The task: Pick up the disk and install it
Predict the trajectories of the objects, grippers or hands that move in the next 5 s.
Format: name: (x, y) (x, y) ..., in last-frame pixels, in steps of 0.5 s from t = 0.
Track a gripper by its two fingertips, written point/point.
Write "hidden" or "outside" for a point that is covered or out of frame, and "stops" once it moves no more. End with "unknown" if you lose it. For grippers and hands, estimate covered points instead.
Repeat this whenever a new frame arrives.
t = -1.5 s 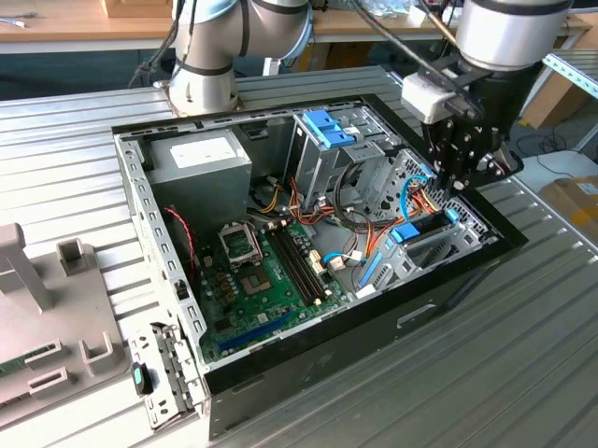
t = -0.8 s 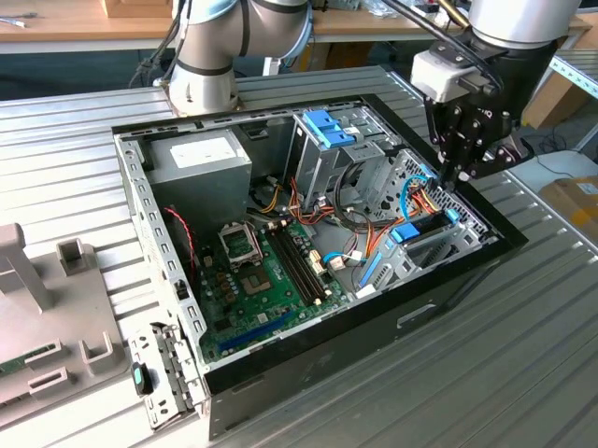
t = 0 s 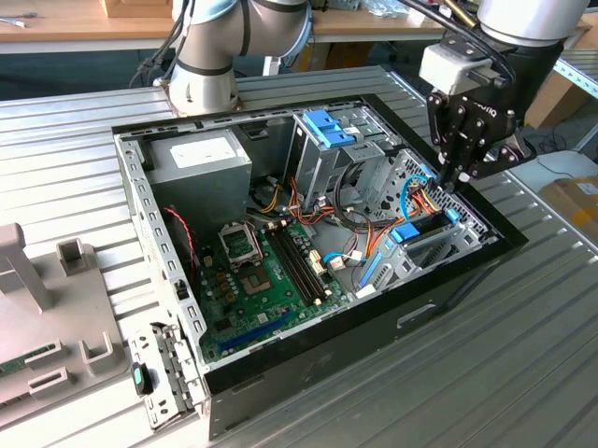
gripper: (448, 182)/(457, 189) (446, 183)/(454, 190) (435, 182)/(442, 190) (426, 173)/(433, 181) (432, 172)/(439, 180) (437, 176)/(444, 184) (437, 178)/(444, 187) (437, 179)/(444, 187) (436, 179)/(443, 187) (438, 178)/(445, 187) (439, 174)/(446, 182)

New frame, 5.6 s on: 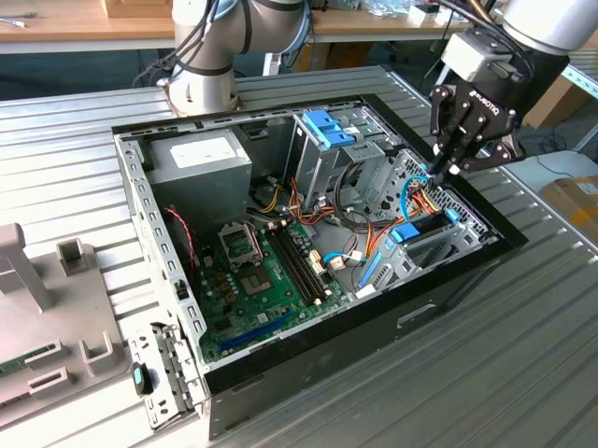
gripper: (436, 174)/(443, 182) (436, 177)/(442, 185) (436, 177)/(442, 185) (437, 180)/(440, 183) (437, 180)/(440, 183) (436, 180)/(439, 184) (435, 182)/(438, 185) (440, 185)/(443, 189) (440, 188)/(443, 192) (439, 188)/(442, 192) (443, 192)/(446, 196)

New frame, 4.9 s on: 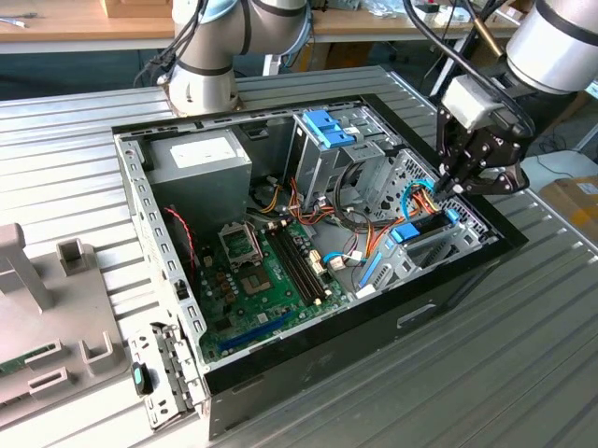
gripper: (444, 191)/(447, 195) (440, 196)/(443, 200) (438, 198)/(442, 202) (438, 200)/(441, 204) (437, 203)/(440, 207) (435, 206)/(438, 210) stops

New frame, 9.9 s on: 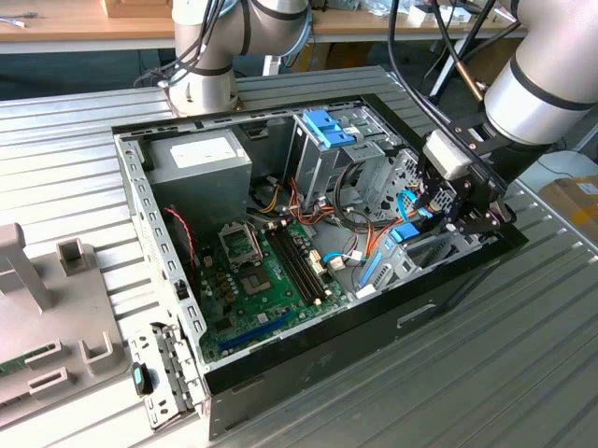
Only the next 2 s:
gripper: (425, 207)/(441, 229) (427, 203)/(444, 226) (432, 195)/(450, 218) (432, 194)/(450, 217) (435, 188)/(453, 212)

